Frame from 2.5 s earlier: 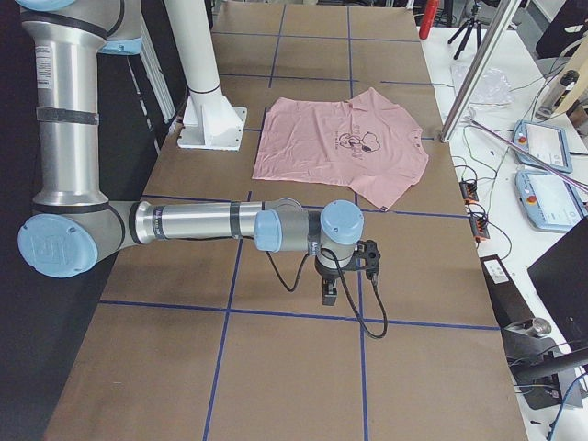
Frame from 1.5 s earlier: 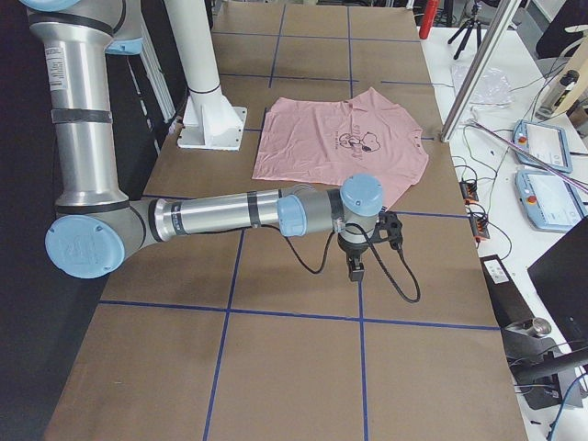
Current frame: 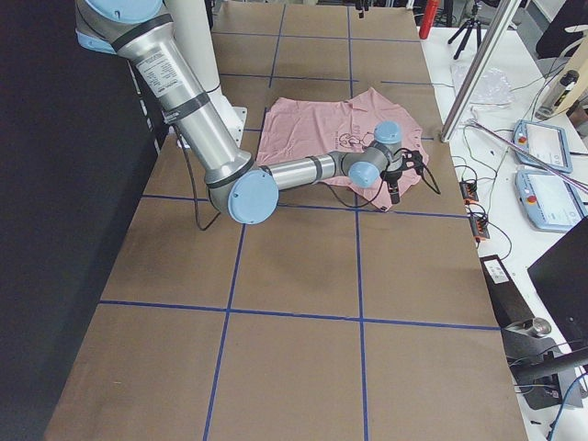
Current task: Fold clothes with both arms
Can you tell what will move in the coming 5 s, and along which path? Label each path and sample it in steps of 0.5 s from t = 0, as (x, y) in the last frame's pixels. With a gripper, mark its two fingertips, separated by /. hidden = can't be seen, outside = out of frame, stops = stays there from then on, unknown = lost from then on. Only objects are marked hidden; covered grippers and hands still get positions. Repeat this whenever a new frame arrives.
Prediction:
robot's left gripper: (366, 13)/(361, 20) (366, 14)/(362, 20) (366, 14)/(363, 20) (366, 14)/(363, 20) (366, 14)/(363, 20) (367, 14)/(363, 20) (367, 14)/(364, 20) (368, 14)/(364, 20) (369, 14)/(366, 20) (373, 16)/(371, 21) (371, 45)/(373, 51)
robot's right gripper: (390, 184)/(394, 203) (386, 193)/(390, 212) (383, 198)/(387, 216) (383, 203)/(385, 217) (385, 204)/(386, 210) (388, 198)/(389, 199) (393, 173)/(393, 173) (390, 150)/(390, 150) (388, 147)/(389, 147) (384, 138)/(388, 152) (374, 133)/(375, 151)

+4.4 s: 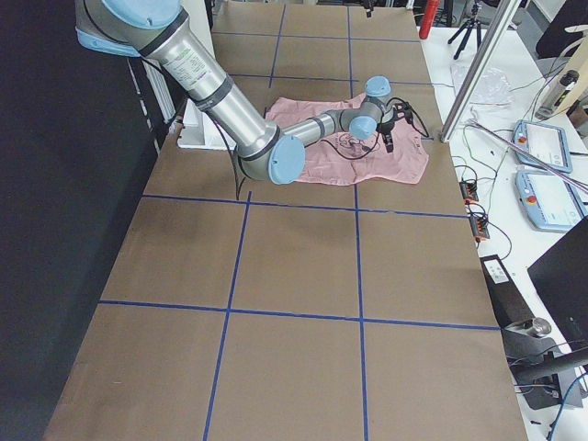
robot's left gripper: (371, 14)/(369, 20) (372, 37)/(373, 44) (369, 66)/(371, 73) (370, 82)/(371, 91) (370, 84)/(371, 94) (370, 85)/(371, 94) (372, 90)/(372, 93) (376, 91)/(376, 91) (386, 96)/(386, 96) (378, 112)/(378, 112) (376, 112)/(378, 117)
robot's right gripper: (386, 141)/(389, 151) (375, 133)/(377, 151) (367, 136)/(367, 155) (366, 137)/(365, 156) (365, 137)/(365, 156) stops

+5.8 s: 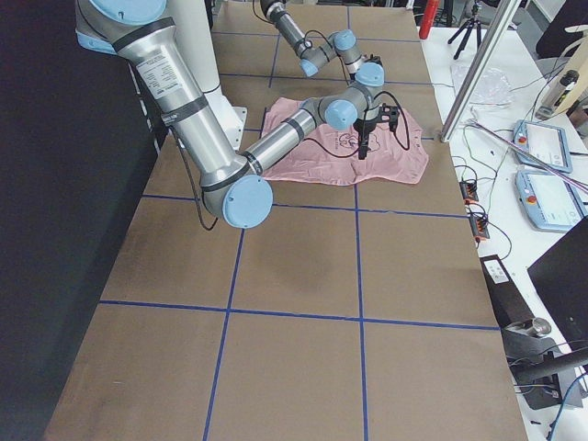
robot's left gripper: (369, 100)/(373, 108) (367, 100)/(371, 109) (366, 102)/(370, 111) (362, 106)/(366, 115) (362, 108)/(366, 116) (359, 113)/(363, 120) (345, 118)/(348, 125) (335, 99)/(337, 106) (329, 87)/(331, 93) (321, 76)/(322, 83) (319, 74)/(320, 81)
robot's right gripper: (362, 140)/(361, 159) (362, 139)/(361, 158) (362, 139)/(361, 158) (362, 139)/(361, 158) (363, 139)/(362, 158) (363, 140)/(363, 159) (364, 140)/(364, 159) (363, 138)/(362, 157) (347, 140)/(346, 160) (308, 145)/(304, 163) (283, 155)/(278, 174)

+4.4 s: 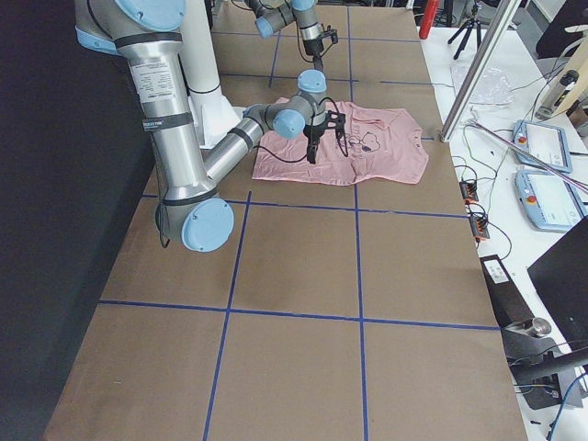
robot's right gripper: (317, 144)/(313, 163) (287, 154)/(282, 172) (272, 160)/(267, 177) (267, 164)/(263, 181) (266, 165)/(261, 181) (265, 172)/(263, 176) (264, 174)/(263, 175) (262, 169)/(258, 183) stops

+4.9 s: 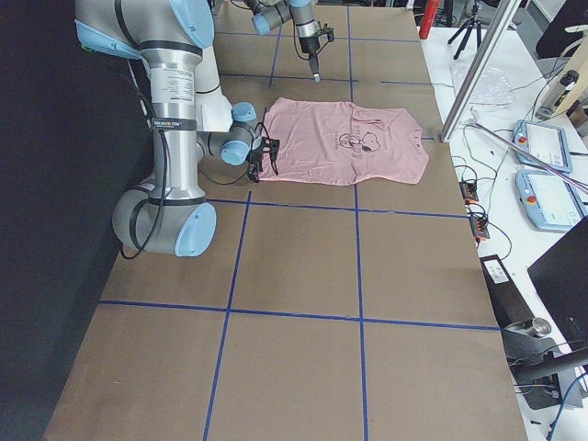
robot's left gripper: (318, 76)/(318, 83) (318, 76)/(318, 83) (318, 76)/(318, 83) (318, 77)/(318, 83) (317, 77)/(318, 84) (304, 85)/(306, 92) (283, 94)/(288, 102) (273, 97)/(277, 107) stops
robot's right gripper: (260, 171)/(257, 182) (261, 172)/(258, 180) (260, 172)/(258, 180) (260, 172)/(259, 177) (260, 173)/(259, 173) (260, 170)/(260, 170) (260, 168)/(260, 169) stops

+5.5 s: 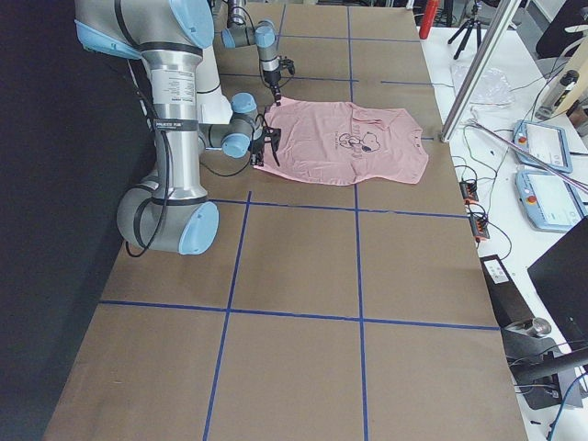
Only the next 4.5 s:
pink t-shirt: (341, 142) (340, 141) (339, 140) (328, 138) (320, 136) (330, 138) (340, 140) (349, 141) (353, 140) (355, 140)
robot's left gripper: (277, 103)/(279, 107) (277, 103)/(277, 103) (273, 96)/(273, 96) (262, 87)/(262, 88) (255, 83)/(256, 84) (281, 80)/(281, 80) (309, 80)/(309, 81) (339, 82)/(339, 82) (360, 90)/(360, 90) (368, 93)/(368, 94)
robot's right gripper: (262, 165)/(261, 166) (262, 165)/(262, 166) (258, 158)/(257, 159) (241, 147)/(240, 148) (242, 142)/(242, 143) (273, 138)/(273, 139) (321, 139)/(321, 140) (359, 145)/(359, 146) (385, 149)/(385, 150) (394, 155)/(394, 155)

